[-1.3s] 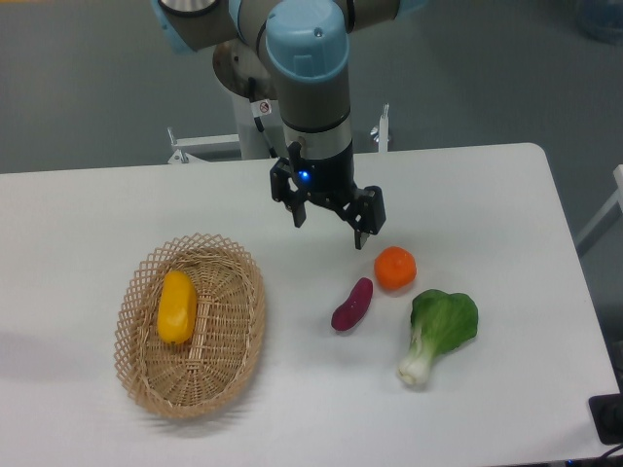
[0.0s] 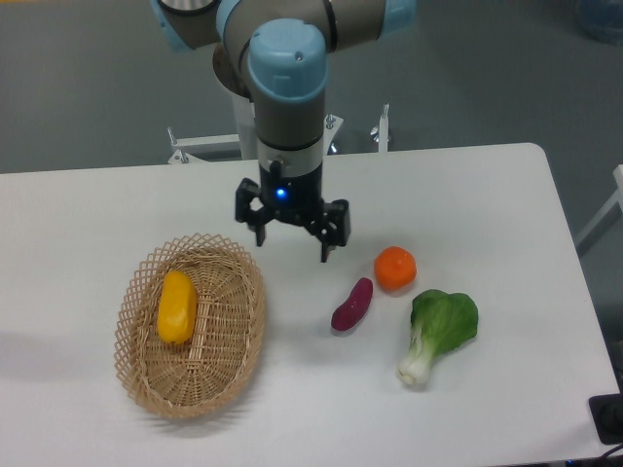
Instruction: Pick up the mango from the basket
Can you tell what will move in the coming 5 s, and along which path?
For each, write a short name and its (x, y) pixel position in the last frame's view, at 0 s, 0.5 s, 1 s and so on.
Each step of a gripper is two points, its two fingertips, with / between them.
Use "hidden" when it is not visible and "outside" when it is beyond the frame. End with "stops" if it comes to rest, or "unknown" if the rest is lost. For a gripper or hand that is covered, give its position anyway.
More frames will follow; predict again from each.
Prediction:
yellow mango: (176, 307) (176, 307) (176, 307) (176, 307) (176, 307) (176, 307) (176, 307) (177, 307) (183, 311) (223, 311) (300, 282)
gripper: (325, 256)/(266, 242) (255, 280)/(198, 263) (206, 319)/(151, 306) (199, 323)/(146, 312) (201, 327)/(149, 316) (197, 324)/(145, 313) (191, 323)/(148, 315) (193, 323)/(157, 316) (193, 324)/(168, 320) (230, 328)/(203, 322) (314, 297)/(284, 291)

